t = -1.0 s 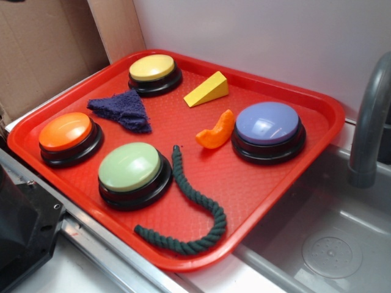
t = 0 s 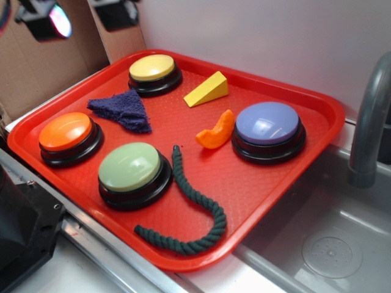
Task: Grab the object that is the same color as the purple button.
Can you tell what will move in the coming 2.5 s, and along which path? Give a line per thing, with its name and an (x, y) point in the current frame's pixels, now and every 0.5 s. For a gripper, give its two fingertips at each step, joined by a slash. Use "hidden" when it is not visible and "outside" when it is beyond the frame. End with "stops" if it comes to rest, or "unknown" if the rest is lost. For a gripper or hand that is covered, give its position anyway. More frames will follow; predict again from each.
robot's right gripper: (73, 43)/(126, 32) (118, 99)/(161, 83) (124, 116)/(161, 100) (125, 122)/(161, 106) (130, 120)/(156, 108) (133, 119)/(149, 111)

